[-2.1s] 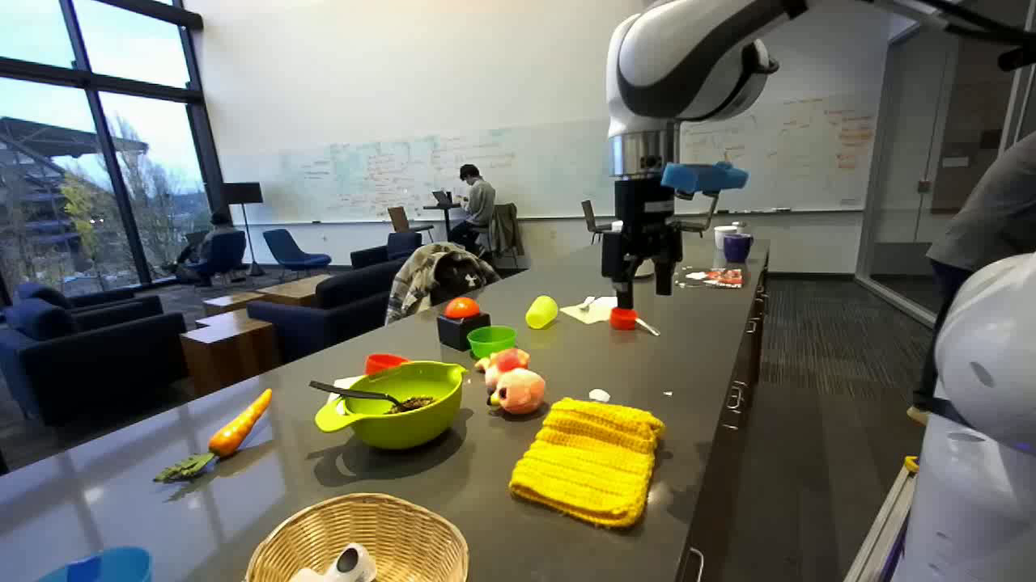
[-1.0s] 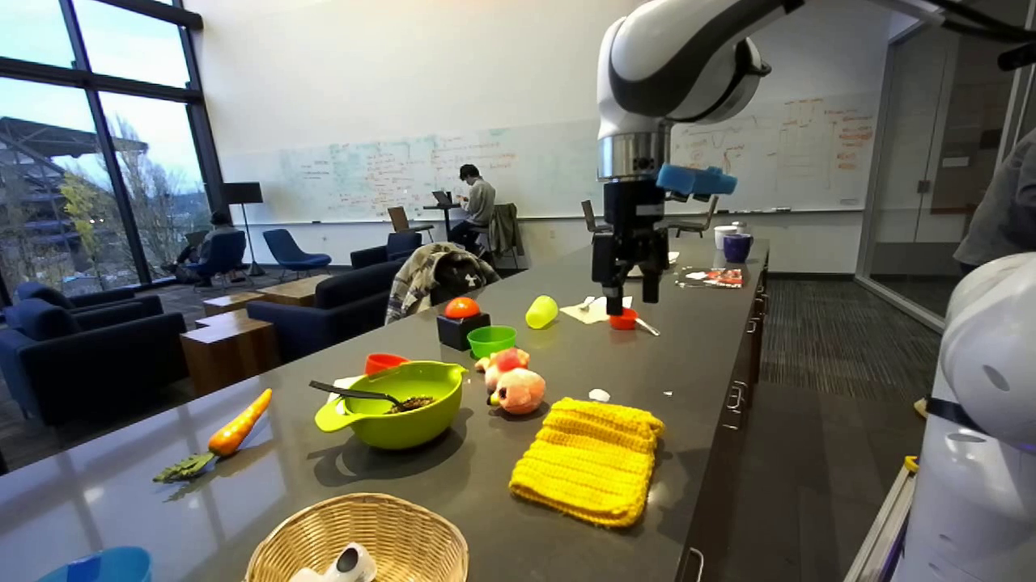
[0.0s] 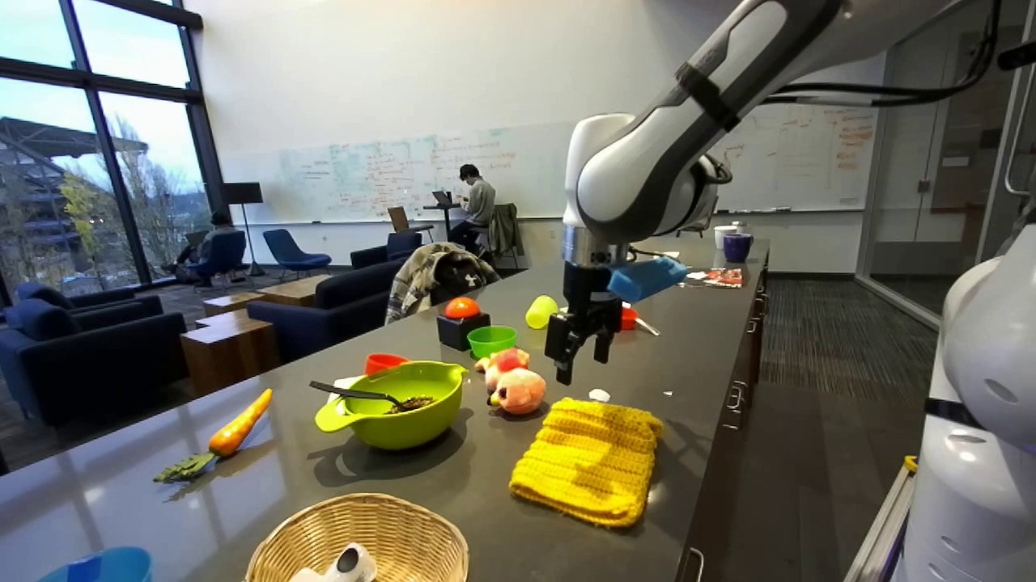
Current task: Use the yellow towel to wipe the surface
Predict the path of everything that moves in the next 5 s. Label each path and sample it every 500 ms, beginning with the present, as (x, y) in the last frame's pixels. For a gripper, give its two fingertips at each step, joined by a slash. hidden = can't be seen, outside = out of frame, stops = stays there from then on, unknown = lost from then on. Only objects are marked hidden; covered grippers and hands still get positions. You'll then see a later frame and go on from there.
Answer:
gripper: (599, 363)/(566, 383) (600, 365)/(567, 386) (602, 371)/(572, 394) (606, 384)/(583, 410) (601, 400)/(580, 429) (598, 419)/(582, 446) (592, 431)/(587, 439) (593, 440)/(591, 442) (594, 432)/(592, 434) (588, 414)/(586, 416) (592, 416)/(590, 418)

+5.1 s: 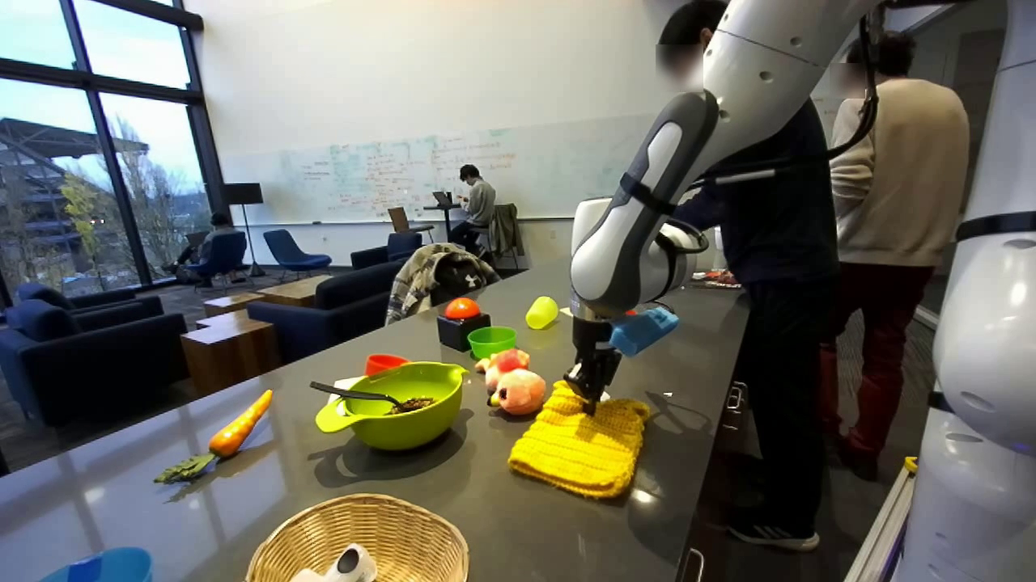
yellow knitted towel: (581, 440) (590, 421) (599, 402) (608, 384) (620, 373) (622, 376) (618, 389) (615, 411) (612, 425) (610, 431) (618, 418)
gripper: (592, 412)/(590, 414) (598, 395)/(595, 396) (610, 383)/(607, 384) (625, 371)/(623, 372) (644, 362)/(642, 363) (644, 366)/(642, 367) (639, 382)/(637, 383) (631, 410)/(629, 411) (620, 436)/(618, 437) (624, 431)/(622, 433) (640, 409)/(637, 410)

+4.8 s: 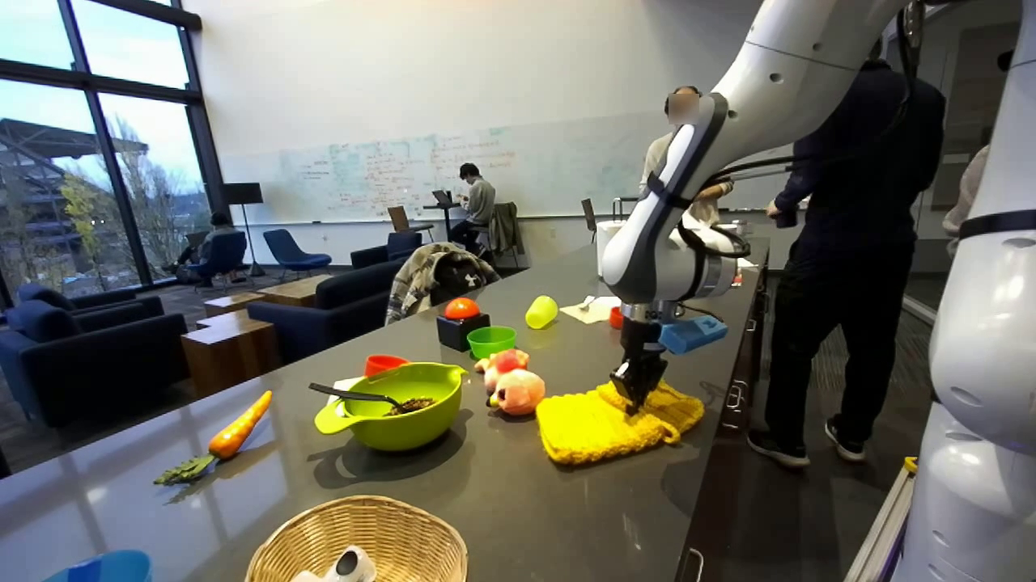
yellow knitted towel: (617, 422) (620, 411) (623, 388) (624, 372) (625, 362) (623, 363) (615, 375) (608, 390) (605, 410) (602, 430) (621, 427)
gripper: (636, 416)/(633, 418) (639, 400)/(636, 401) (639, 380)/(636, 380) (639, 366)/(637, 366) (643, 355)/(640, 355) (641, 355)/(639, 355) (629, 369)/(626, 369) (622, 395)/(619, 396) (626, 434)/(623, 435) (612, 444)/(610, 446) (641, 423)/(639, 424)

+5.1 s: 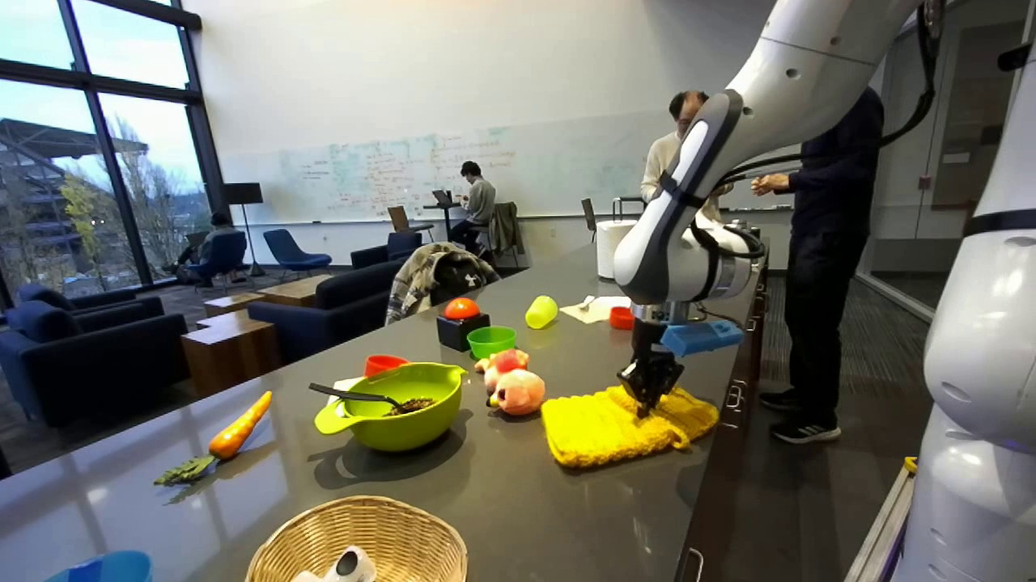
yellow knitted towel: (625, 425) (636, 415) (635, 401) (637, 381) (642, 368) (648, 356) (648, 350) (647, 348) (639, 349) (626, 362) (623, 382)
gripper: (646, 420)/(643, 421) (658, 408)/(655, 408) (653, 393)/(650, 393) (651, 377)/(648, 378) (662, 362)/(659, 362) (664, 354)/(661, 354) (663, 350)/(660, 350) (662, 348)/(659, 348) (655, 348)/(653, 348) (636, 363)/(634, 363) (639, 397)/(636, 398)

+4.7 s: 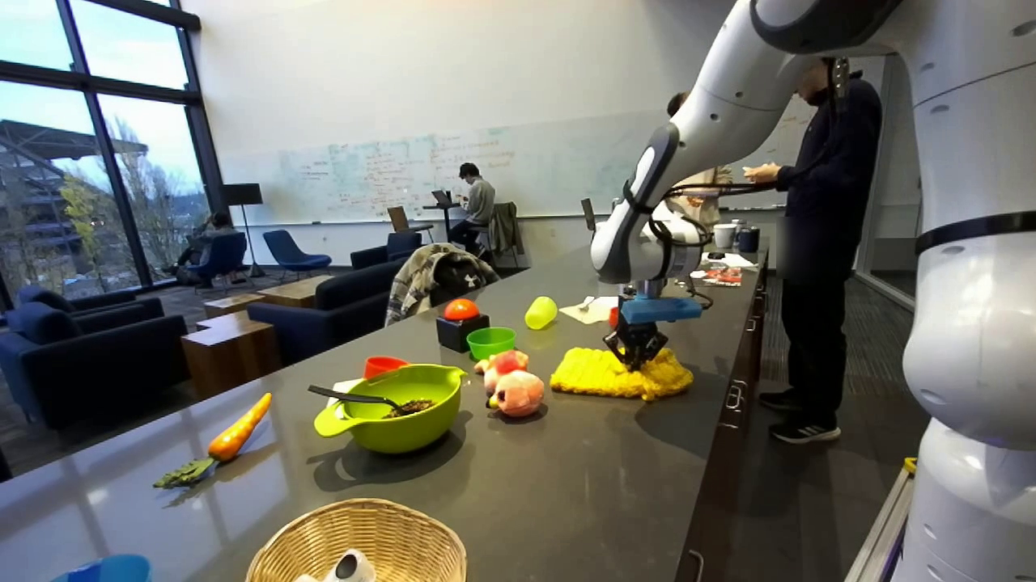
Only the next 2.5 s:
yellow knitted towel: (622, 373) (624, 390) (625, 399) stops
gripper: (635, 378)/(632, 379) (641, 404)/(638, 405) (642, 404)/(639, 405) (649, 399)/(628, 403) (652, 362)/(613, 368) unknown

